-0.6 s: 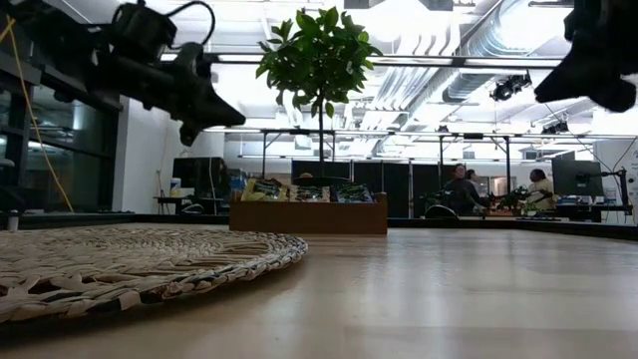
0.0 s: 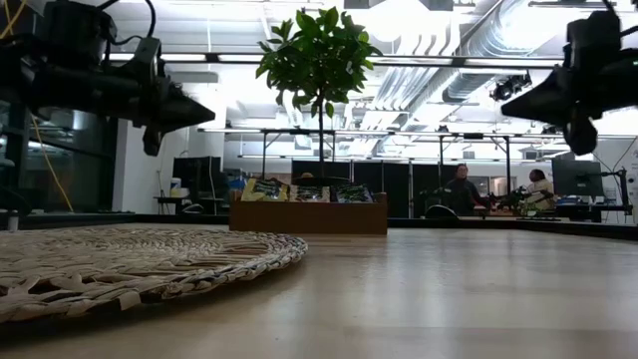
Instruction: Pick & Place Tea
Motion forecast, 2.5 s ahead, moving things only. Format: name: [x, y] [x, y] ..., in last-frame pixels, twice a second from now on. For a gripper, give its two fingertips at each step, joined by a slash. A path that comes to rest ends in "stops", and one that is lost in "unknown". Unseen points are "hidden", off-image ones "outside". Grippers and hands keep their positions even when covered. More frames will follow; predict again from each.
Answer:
robot's left gripper: [217, 116]/[217, 116] [212, 125]/[212, 125] [213, 96]/[213, 96] [200, 59]/[200, 59] [198, 66]/[198, 66] [197, 115]/[197, 115]
robot's right gripper: [505, 109]/[505, 109] [488, 115]/[488, 115] [488, 111]/[488, 111] stops

